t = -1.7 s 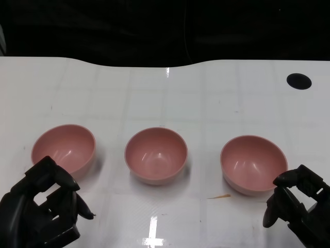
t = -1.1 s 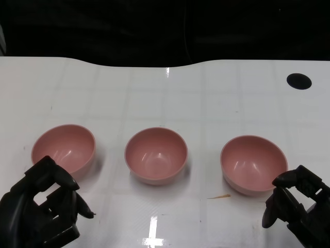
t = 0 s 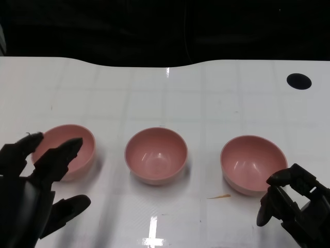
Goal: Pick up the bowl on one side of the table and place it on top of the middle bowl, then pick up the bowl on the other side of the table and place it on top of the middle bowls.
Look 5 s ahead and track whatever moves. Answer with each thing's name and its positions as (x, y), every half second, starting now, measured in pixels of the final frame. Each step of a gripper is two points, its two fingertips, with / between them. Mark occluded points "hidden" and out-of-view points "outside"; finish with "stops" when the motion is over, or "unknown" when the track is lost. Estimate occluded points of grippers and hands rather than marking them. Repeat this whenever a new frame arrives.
pink bowl: (64, 152) (64, 152) (64, 152) (64, 152) (64, 152) (64, 152) (64, 152) (64, 152) (64, 151) (65, 149) (74, 137)
left gripper: (89, 200)/(81, 140) (86, 196)/(83, 135) (82, 192)/(84, 131) (82, 190)/(88, 132) (83, 188)/(89, 136) (80, 184)/(87, 138) (77, 182)/(86, 143) (73, 187)/(90, 156) (72, 188)/(86, 160) (76, 180)/(86, 156) (79, 165)/(92, 141)

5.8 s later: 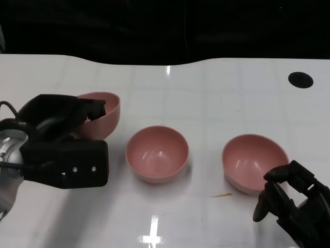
pink bowl: (88, 117) (131, 107) (167, 121) (165, 129) (162, 133) (158, 138) (157, 144) (157, 147) (155, 148) (158, 149) (153, 151)
left gripper: (85, 141)/(102, 116) (128, 142)/(139, 112) (154, 158)/(173, 136) (155, 163)/(171, 139) (153, 167)/(169, 144) (147, 171)/(164, 149) (145, 175)/(163, 156) (149, 181)/(164, 161) (149, 183)/(162, 165) (147, 181)/(161, 164) (150, 189)/(163, 158)

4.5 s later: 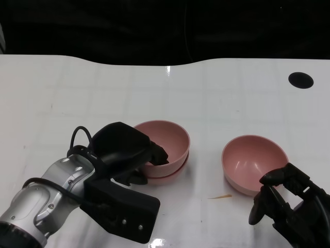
pink bowl: (158, 149) (153, 151) (149, 153) (148, 154) (146, 154) stops
pink bowl: (156, 156) (152, 156) (149, 156) (149, 156) (146, 158) stops
left gripper: (147, 181)/(161, 164) (150, 189)/(163, 158) (152, 196)/(164, 154) (153, 194)/(165, 152) (156, 185)/(168, 143) (153, 173)/(170, 126) (135, 169)/(146, 128) (104, 175)/(127, 175) (90, 202)/(106, 207) (84, 200)/(97, 204) (78, 198)/(89, 202)
right gripper: (263, 187)/(259, 181) (264, 187)/(260, 182) (265, 187)/(260, 182) (267, 187)/(263, 181) (267, 187)/(263, 181) (267, 187)/(263, 181) (268, 186)/(264, 180) (269, 186)/(266, 180) (268, 191)/(252, 181) (253, 197)/(237, 165) (238, 203)/(223, 148)

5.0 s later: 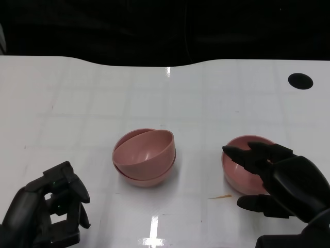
pink bowl: (254, 165) (254, 162) (254, 157) (254, 155) (257, 150) (251, 138) (220, 111) (194, 104) (175, 102) (162, 118) (144, 142)
left gripper: (78, 198)/(89, 202) (77, 198)/(85, 200) (74, 198)/(81, 200) (75, 199)/(81, 199) (76, 197)/(82, 198) (78, 197)/(84, 198) (80, 196)/(86, 197) (81, 195)/(89, 196) (83, 195)/(92, 196) (84, 195)/(94, 196) (87, 196)/(99, 197)
right gripper: (238, 203)/(223, 148) (239, 198)/(224, 147) (240, 193)/(224, 145) (240, 192)/(225, 149) (245, 185)/(233, 155) (241, 172)/(237, 148) (222, 147)/(214, 119) (205, 139)/(191, 112) (193, 138)/(173, 112) (183, 152)/(160, 129) (169, 173)/(141, 155)

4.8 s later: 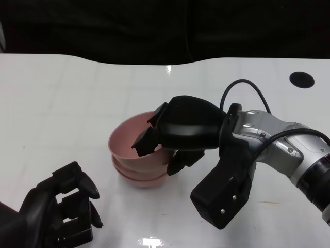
pink bowl: (143, 142) (145, 143) (148, 138) (146, 135) (143, 138) (142, 141) (140, 143) stops
right gripper: (168, 173)/(141, 155) (170, 174)/(142, 156) (171, 169)/(144, 152) (168, 166)/(142, 150) (165, 169)/(139, 153) (163, 173)/(137, 156) (161, 178)/(131, 153) (159, 184)/(120, 143) (177, 177)/(141, 126) (198, 170)/(168, 122) (230, 172)/(215, 167)

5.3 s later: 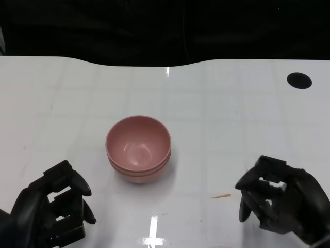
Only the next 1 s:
right gripper: (243, 191)/(236, 187) (260, 187)/(251, 190) (263, 186)/(254, 191)

